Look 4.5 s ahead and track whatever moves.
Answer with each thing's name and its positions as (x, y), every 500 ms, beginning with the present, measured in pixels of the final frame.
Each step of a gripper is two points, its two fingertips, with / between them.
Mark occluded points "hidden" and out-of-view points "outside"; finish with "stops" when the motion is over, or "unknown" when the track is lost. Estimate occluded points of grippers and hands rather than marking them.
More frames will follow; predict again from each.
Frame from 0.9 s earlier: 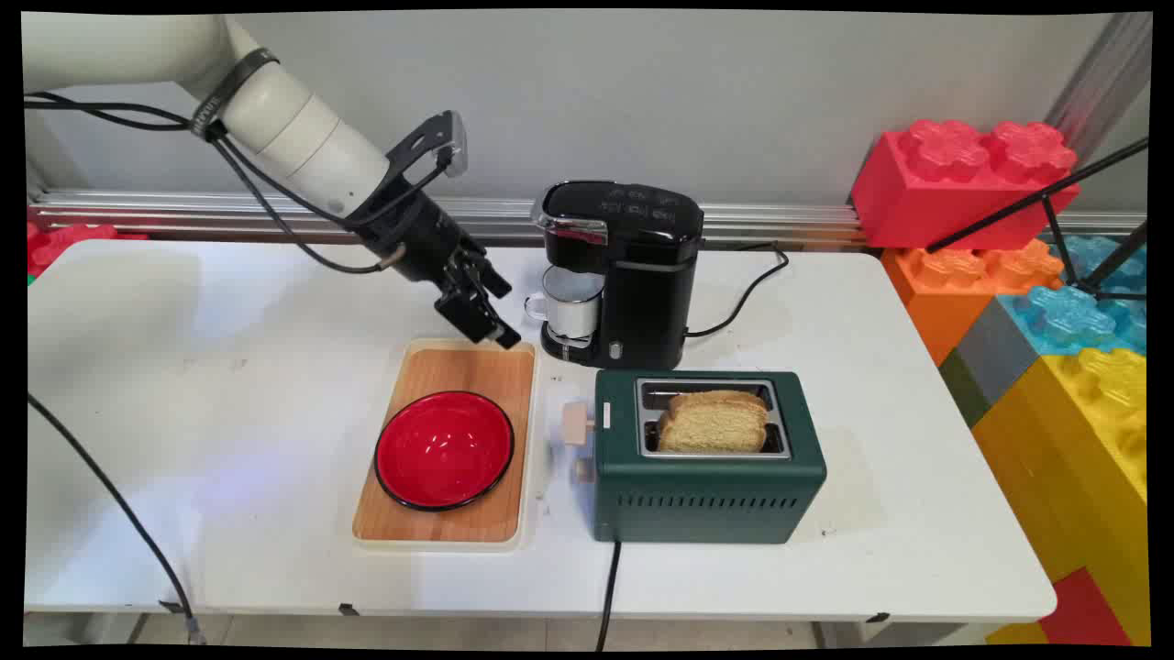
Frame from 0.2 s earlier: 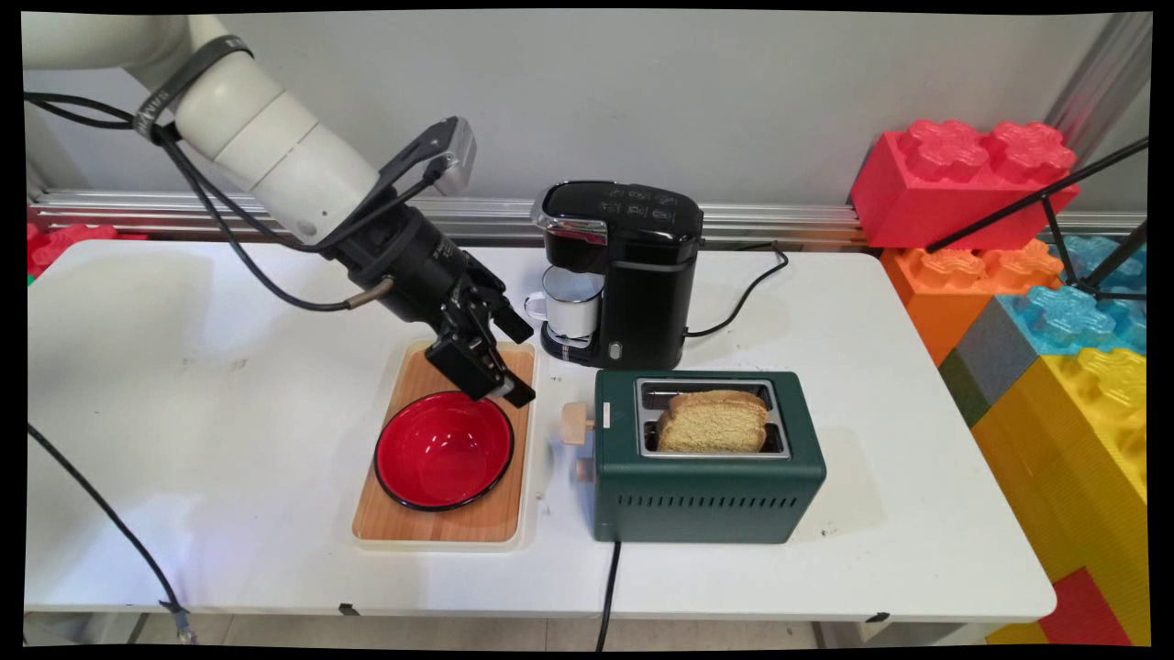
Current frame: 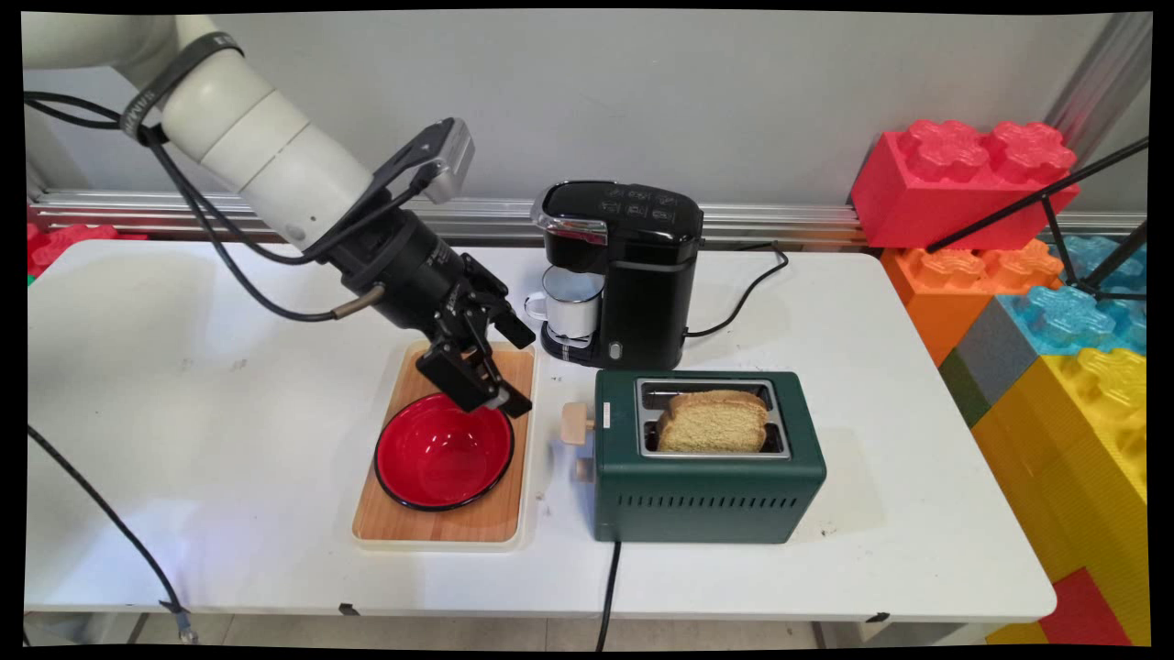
black robot gripper: (523, 409)/(528, 341) (525, 404)/(530, 362) (526, 394)/(532, 381) (521, 401)/(527, 392) (529, 401)/(534, 392) (543, 406)/(548, 397) (557, 411)/(563, 402) (571, 416)/(577, 407) (577, 425)/(582, 415) (578, 434)/(583, 425)

